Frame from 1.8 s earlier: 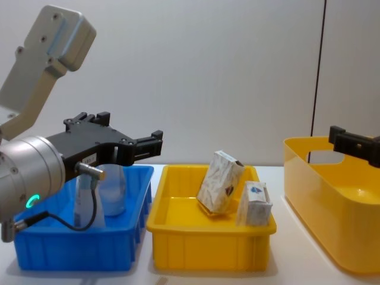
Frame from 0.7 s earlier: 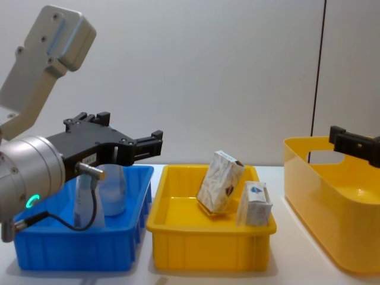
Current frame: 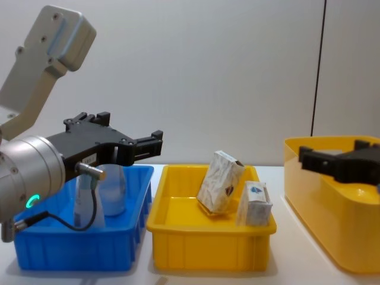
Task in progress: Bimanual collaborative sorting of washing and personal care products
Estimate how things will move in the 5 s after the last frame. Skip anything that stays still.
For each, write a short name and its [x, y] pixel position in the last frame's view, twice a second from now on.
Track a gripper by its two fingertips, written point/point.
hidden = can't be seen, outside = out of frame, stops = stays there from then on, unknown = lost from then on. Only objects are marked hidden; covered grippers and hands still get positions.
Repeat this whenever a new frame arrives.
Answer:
white carton with blue logo: [252, 215] [252, 215] [252, 215] [252, 215] [248, 215] [242, 214] [241, 204] [243, 171] [270, 128] [330, 121] [350, 140]
right gripper: [302, 157]/[358, 148] [270, 178]/[324, 172] [242, 194]/[294, 190] [225, 200]/[276, 197] [219, 205]/[261, 202] [227, 206]/[252, 204] [228, 197]/[251, 195] [233, 165]/[255, 163] [260, 123]/[284, 121] [318, 113]/[341, 112] [338, 130]/[361, 129]

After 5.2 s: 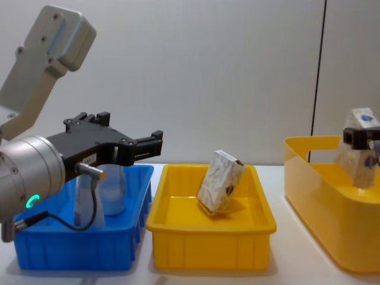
white carton with blue logo: [359, 148] [349, 200] [346, 202] [343, 203] stops
blue and white tube with red logo: [88, 192] [88, 192] [88, 192] [88, 192] [88, 192] [86, 191] [83, 189] [80, 188] [85, 162] [90, 136] [111, 109]
left gripper: [106, 119]/[159, 143] [106, 119]/[159, 143] [103, 118]/[157, 142] [83, 132]/[137, 155] [63, 147]/[116, 167] [62, 159]/[108, 176] [66, 171]/[102, 183] [69, 183]/[97, 190] [76, 158]/[101, 164] [83, 132]/[105, 137] [105, 104]/[126, 110]
right gripper: [346, 137]/[369, 135] [339, 137]/[379, 135] [335, 128]/[379, 126] [335, 126]/[379, 124] stops

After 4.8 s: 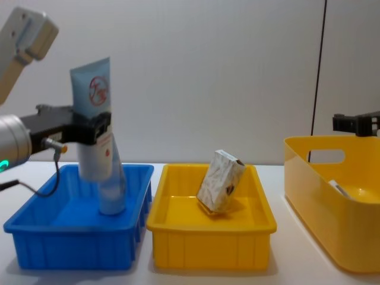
blue and white tube with red logo: [93, 121] [137, 91] [177, 66] [199, 59] [206, 57] [209, 56] stops
left gripper: [87, 116]/[108, 122] [132, 87]/[153, 92] [174, 61]/[194, 66] [197, 55]/[216, 59] [204, 52]/[223, 57] [207, 52]/[226, 56] stops
right gripper: [335, 123]/[379, 121] [335, 123]/[379, 121] [335, 123]/[379, 121] [332, 124]/[379, 120] [314, 127]/[365, 116] [286, 133]/[331, 115] [264, 134]/[303, 109] [254, 130]/[289, 102] [243, 125]/[274, 95] [229, 119]/[258, 92] [210, 118]/[241, 93]

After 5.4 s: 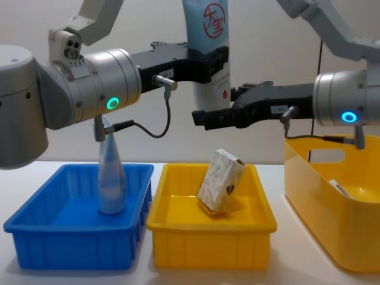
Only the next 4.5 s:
blue and white tube with red logo: [210, 56] [210, 56] [210, 56] [230, 53] [249, 51] [285, 63] [325, 82] [360, 109] [368, 136] [360, 196]
left gripper: [208, 52]/[226, 56] [206, 51]/[228, 56] [204, 49]/[232, 57] [199, 47]/[236, 59] [193, 45]/[241, 61] stops
right gripper: [195, 119]/[227, 95] [192, 116]/[216, 98] [192, 113]/[209, 102] [210, 109]/[228, 99] [229, 105]/[247, 96] [265, 112]/[284, 104] [305, 126]/[326, 119] [341, 150]/[365, 142] [350, 161]/[377, 152] [345, 163]/[379, 150]

